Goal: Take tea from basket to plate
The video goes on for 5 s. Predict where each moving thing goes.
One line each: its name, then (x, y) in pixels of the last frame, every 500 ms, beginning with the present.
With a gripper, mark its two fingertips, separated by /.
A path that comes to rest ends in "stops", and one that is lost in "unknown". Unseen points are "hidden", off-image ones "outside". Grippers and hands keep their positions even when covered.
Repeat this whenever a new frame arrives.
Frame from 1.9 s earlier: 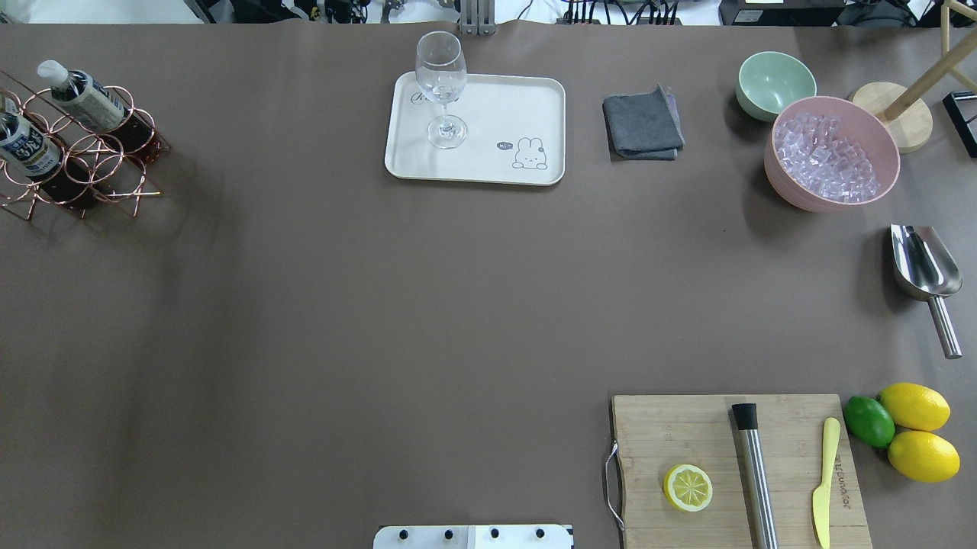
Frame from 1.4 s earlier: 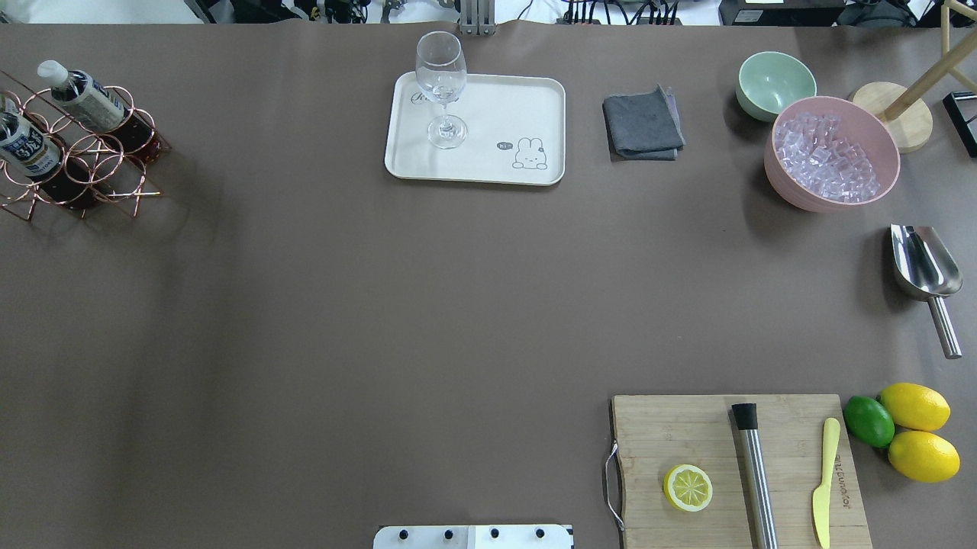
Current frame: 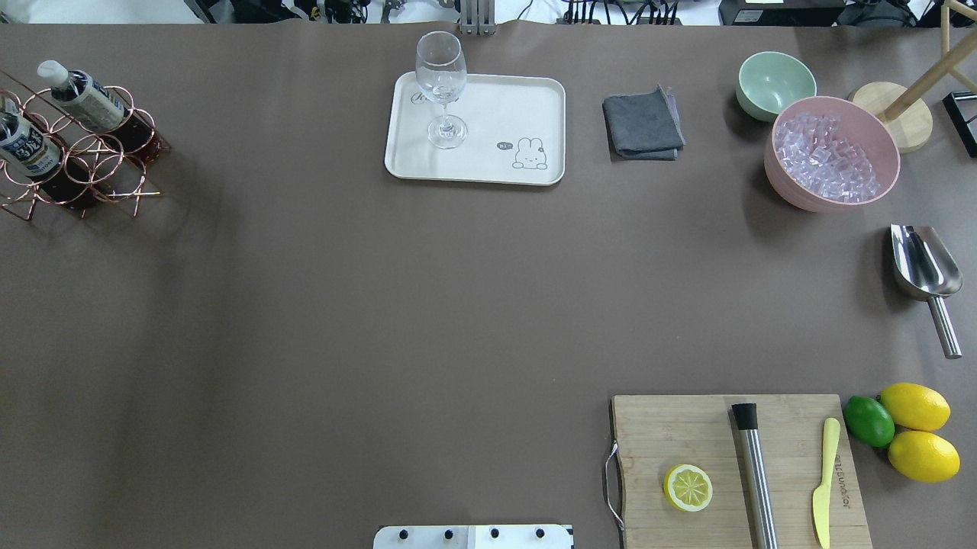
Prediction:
robot's right gripper: outside outside outside outside (895, 176)/(945, 168) (775, 164)/(813, 142) (684, 191)/(710, 155) (605, 224)/(621, 175) (603, 235)/(615, 178) (593, 254)/(603, 193) (590, 265)/(598, 204)

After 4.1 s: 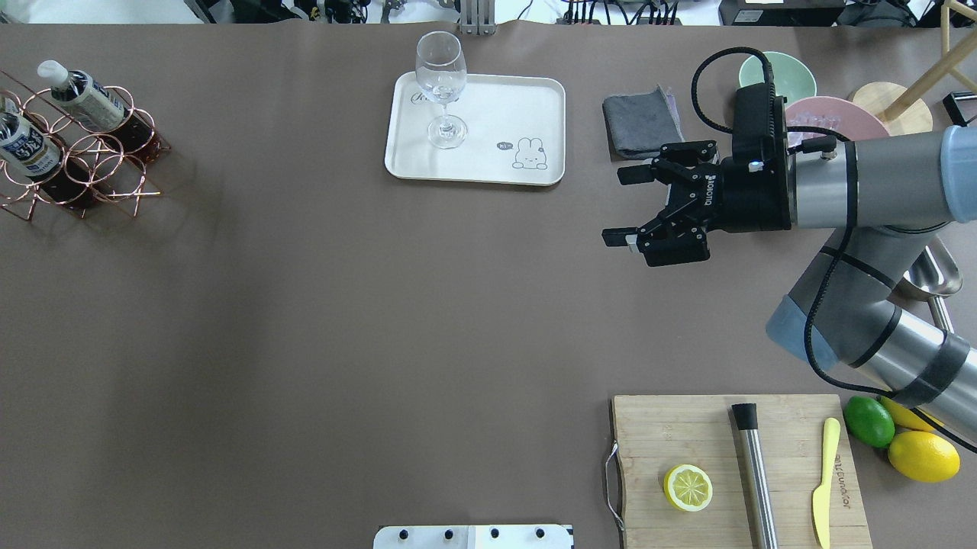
copper wire basket: (64, 153) (64, 153) (64, 153) (64, 152) (61, 150) (57, 147) (73, 152) (131, 173) (225, 193) (314, 233) (391, 259)
tea bottle with white cap: (107, 113) (107, 113) (107, 113) (107, 113) (105, 109) (102, 106) (122, 109) (190, 125) (284, 133) (370, 171) (446, 206)
tea bottle with white cap: (40, 157) (40, 157) (40, 157) (40, 157) (35, 154) (29, 150) (47, 156) (114, 181) (214, 201) (309, 243) (388, 277)
tea bottle with white cap: (8, 120) (8, 120) (8, 120) (8, 120) (6, 117) (4, 114) (17, 117) (63, 133) (146, 152) (234, 195) (316, 228)
robot's left gripper: outside outside outside outside outside outside outside outside (135, 66)/(133, 46) (257, 128)/(255, 107) (346, 180)/(344, 160)
robot's right gripper: (605, 235)/(617, 178) (592, 255)/(602, 194) (589, 266)/(598, 204) (572, 258)/(583, 198) (575, 260)/(587, 201) (581, 263)/(592, 204) (582, 259)/(593, 199) (586, 257)/(595, 188) (601, 259)/(609, 188) (610, 267)/(617, 197) (616, 272)/(623, 203)

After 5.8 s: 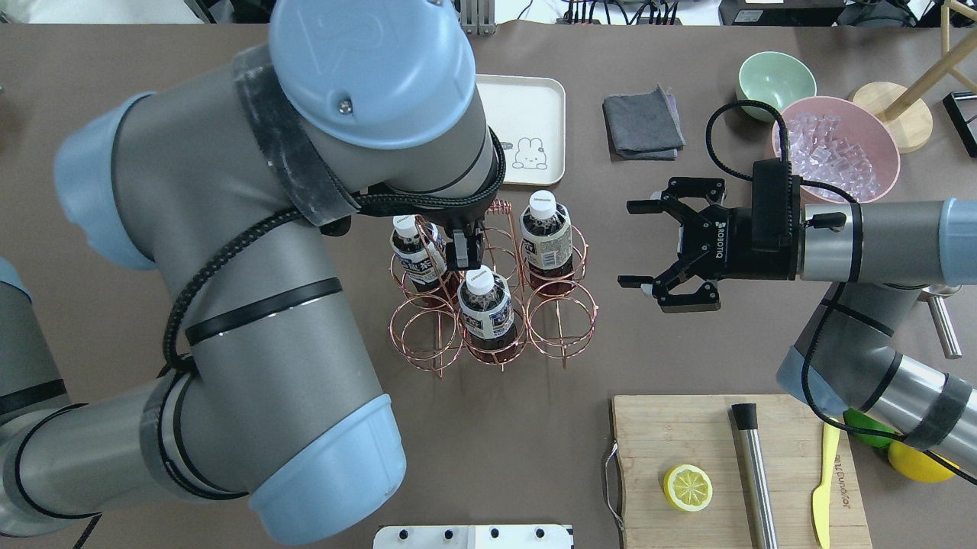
copper wire basket: (492, 296) (480, 307) (491, 311) stops
tea bottle with white cap: (548, 246) (537, 265) (545, 266) stops
tea bottle with white cap: (488, 316) (479, 330) (489, 334) stops
tea bottle with white cap: (423, 264) (413, 278) (420, 282) stops
robot's left gripper: (472, 227)/(472, 207) (484, 241)/(483, 222) (474, 249)/(474, 230) (477, 255)/(476, 236) stops
robot's right gripper: (618, 278)/(625, 210) (621, 280)/(627, 211) (621, 279)/(628, 210) (622, 279)/(630, 210) (611, 278)/(619, 210) (581, 288)/(591, 223) (576, 289)/(586, 225) (548, 271)/(560, 207) (536, 259)/(549, 198) (533, 252)/(545, 201) (529, 237)/(535, 212)

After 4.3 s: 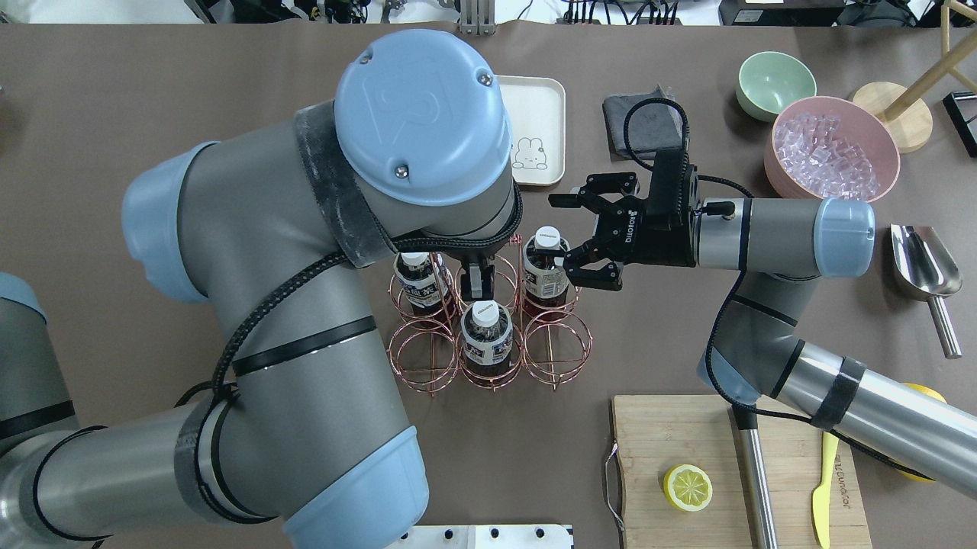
copper wire basket: (488, 316) (488, 316) (488, 316) (488, 316) (488, 316) (481, 294) (438, 241) (349, 200) (278, 188) (222, 166) (177, 146)
tea bottle with white cap: (547, 273) (548, 271) (551, 262) (569, 205) (586, 148) (605, 81) (604, 21) (563, 24) (536, 78) (528, 100) (526, 104)
tea bottle with white cap: (487, 339) (487, 339) (487, 339) (487, 339) (487, 339) (478, 315) (434, 258) (344, 215) (267, 202) (198, 177) (148, 153)
tea bottle with white cap: (421, 285) (421, 285) (421, 285) (421, 285) (421, 285) (411, 262) (364, 207) (277, 162) (218, 143) (163, 124) (118, 105)
robot's left gripper: (482, 258)/(482, 239) (482, 257)/(482, 238) (482, 257)/(481, 238) (482, 258)/(482, 239) (483, 260)/(482, 241) (465, 236)/(464, 216) (401, 154)/(399, 134) (304, 109)/(305, 90) (213, 94)/(217, 75) (99, 56)/(103, 38) (26, 37)/(29, 20)
robot's right gripper: (534, 255)/(547, 200) (529, 243)/(538, 207) (529, 238)/(535, 216) (530, 228)/(536, 206) (556, 127)/(565, 104) outside outside outside (524, 15)/(540, 4) (513, 49)/(530, 38) (509, 49)/(529, 36)

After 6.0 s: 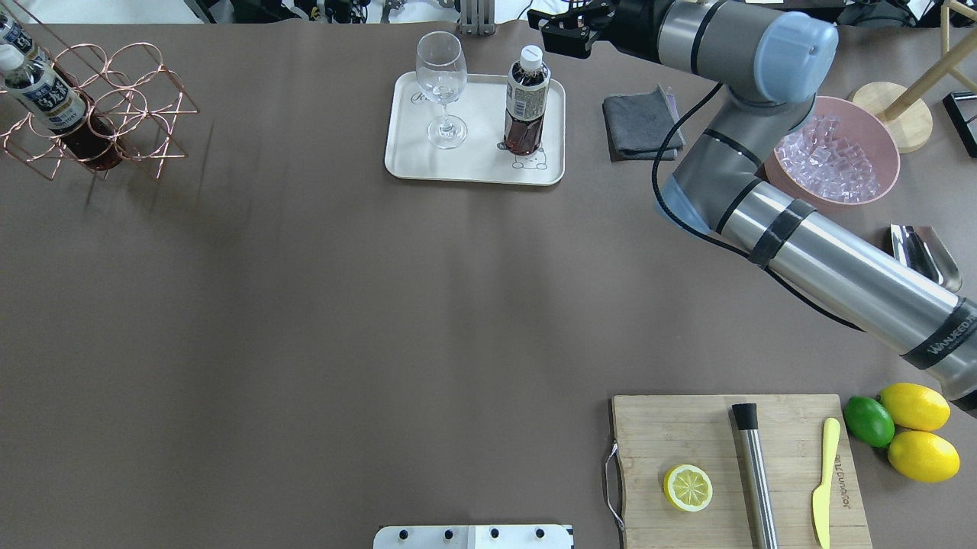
copper wire basket: (95, 107) (90, 107) (81, 104) (66, 99) (69, 108) stops
tea bottle with white cap: (63, 110) (57, 110) (49, 107) (34, 102) (38, 112) stops
tea bottle with white cap: (37, 69) (34, 71) (28, 68) (15, 69) (20, 79) stops
robot's right gripper: (527, 12)/outside (591, 36)/(630, 6) (675, 120)/(712, 93) (823, 189)/(857, 171) outside outside outside outside outside stops

